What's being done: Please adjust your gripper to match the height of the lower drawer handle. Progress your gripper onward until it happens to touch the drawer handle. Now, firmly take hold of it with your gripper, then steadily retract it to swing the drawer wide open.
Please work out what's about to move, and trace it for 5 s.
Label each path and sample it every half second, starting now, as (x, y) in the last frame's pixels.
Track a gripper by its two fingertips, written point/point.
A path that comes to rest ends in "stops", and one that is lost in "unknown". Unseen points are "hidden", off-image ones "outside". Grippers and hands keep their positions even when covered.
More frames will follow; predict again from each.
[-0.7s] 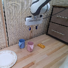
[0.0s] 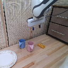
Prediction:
gripper: (39, 28)/(34, 29) (43, 27)/(38, 30) (45, 28)/(40, 32) (46, 29)/(43, 34) (48, 30)/(45, 35) (53, 30)/(50, 35) (56, 29)/(53, 34) (58, 29)/(56, 34) (61, 30)/(58, 35) (60, 32)/(58, 35) (60, 33)/(59, 34)

